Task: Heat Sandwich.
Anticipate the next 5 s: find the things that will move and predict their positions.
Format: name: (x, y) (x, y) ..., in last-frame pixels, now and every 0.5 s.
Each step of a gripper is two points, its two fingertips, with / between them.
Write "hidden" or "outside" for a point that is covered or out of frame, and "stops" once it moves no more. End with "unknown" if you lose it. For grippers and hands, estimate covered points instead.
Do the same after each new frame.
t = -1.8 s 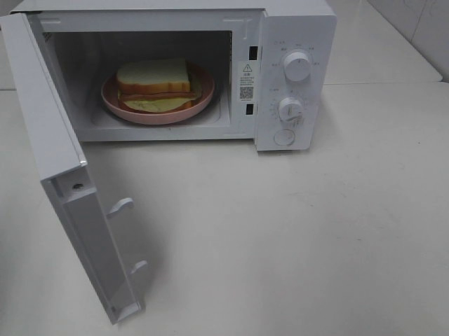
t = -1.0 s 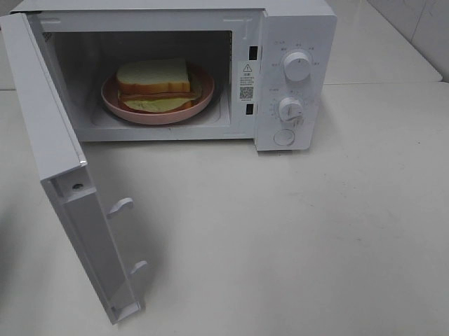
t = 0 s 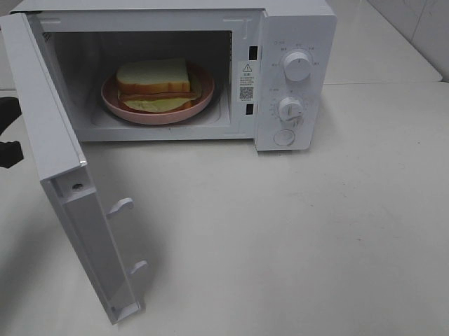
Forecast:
white microwave door: (70, 165) (94, 143) (119, 121) (143, 99) (140, 88) (139, 84) stops
left gripper: (19, 105)/(22, 152) (42, 95)/(57, 126) (66, 84)/(92, 100) (89, 74)/(127, 74) (113, 68)/(153, 67) (139, 64)/(180, 63) (162, 68)/(202, 67) (174, 73)/(214, 72) (161, 92)/(202, 92) (131, 164)/(178, 166) (73, 203)/(138, 209)

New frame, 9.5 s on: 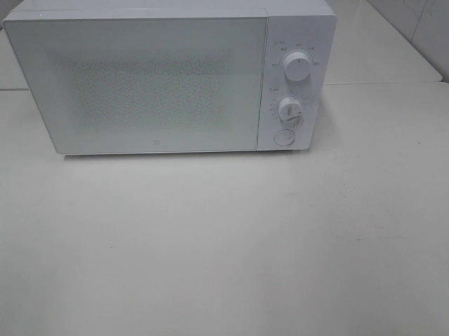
right gripper: outside outside outside outside outside (440, 80)/(448, 80) (411, 82)/(442, 82) (368, 98)/(409, 98) (326, 114)/(368, 114) (290, 113)/(333, 113) (272, 107)/(315, 107)

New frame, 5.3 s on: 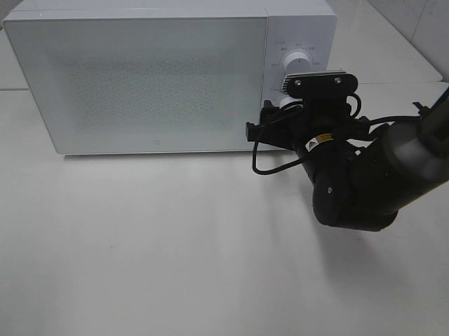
right gripper: (267, 106)/(309, 106) (271, 105)/(313, 105) (269, 108)/(310, 108) (279, 107)/(301, 108) (279, 107)/(301, 108) (282, 102)/(299, 114) (288, 100)/(294, 117) (293, 99)/(290, 119) (294, 99)/(289, 119) (293, 99)/(289, 119) (296, 94)/(291, 127)

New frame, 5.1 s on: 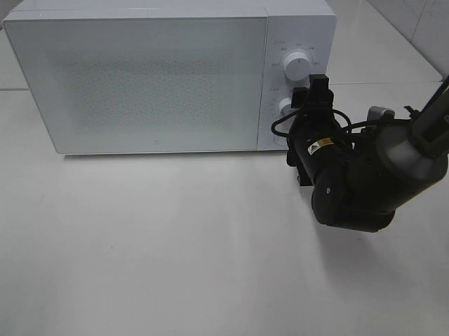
right gripper: (297, 92)/(291, 129) (299, 107)/(303, 146) (287, 115)/(306, 144) (275, 152)/(296, 153) (290, 201)/(313, 178) (337, 228)/(371, 191) (375, 249)/(417, 201) outside outside outside outside

